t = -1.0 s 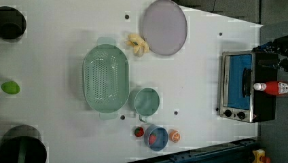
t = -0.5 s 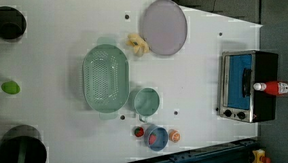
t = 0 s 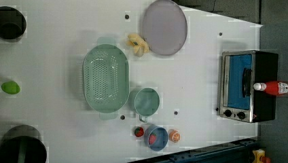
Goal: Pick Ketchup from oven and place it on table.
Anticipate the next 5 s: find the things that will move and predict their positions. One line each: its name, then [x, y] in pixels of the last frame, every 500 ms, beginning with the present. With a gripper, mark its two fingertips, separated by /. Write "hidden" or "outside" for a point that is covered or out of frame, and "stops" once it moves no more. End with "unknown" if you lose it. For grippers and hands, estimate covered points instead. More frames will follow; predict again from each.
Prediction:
red ketchup bottle: [274, 88] [274, 88] [274, 88] [275, 87] [276, 87] [276, 78] [273, 62] [231, 62] [209, 75] [199, 82] [189, 83]
black robot gripper: outside outside [280, 75]/[287, 98] [279, 76]/[284, 97] [278, 78]/[279, 95] [276, 71]/[277, 86] [273, 56]/[278, 71] [227, 57]/[237, 71] [205, 70]/[214, 83] [204, 71]/[211, 84] [205, 63]/[213, 77]

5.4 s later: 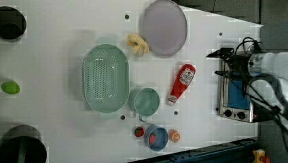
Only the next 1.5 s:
black robot gripper: [206, 57]/[215, 73] [234, 47]/[243, 67] [258, 52]/[268, 73] [261, 59]/[274, 80]

